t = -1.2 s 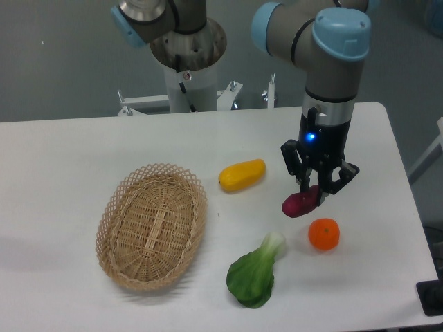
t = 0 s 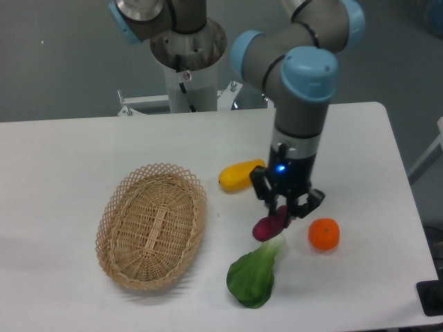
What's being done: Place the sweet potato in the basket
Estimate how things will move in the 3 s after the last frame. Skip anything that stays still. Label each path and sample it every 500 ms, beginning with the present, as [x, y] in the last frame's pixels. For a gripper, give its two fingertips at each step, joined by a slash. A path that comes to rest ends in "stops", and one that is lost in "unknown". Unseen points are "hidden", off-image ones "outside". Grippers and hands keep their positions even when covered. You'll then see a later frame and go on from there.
purple sweet potato: [271, 225] [211, 225] [165, 227] [162, 235] [160, 243] stops
gripper: [283, 223]/[278, 220] [223, 224]/[218, 221] [172, 222]/[167, 219] [164, 229]/[157, 222] [171, 237]/[146, 215] [222, 239]/[188, 223] [292, 220]/[254, 204]

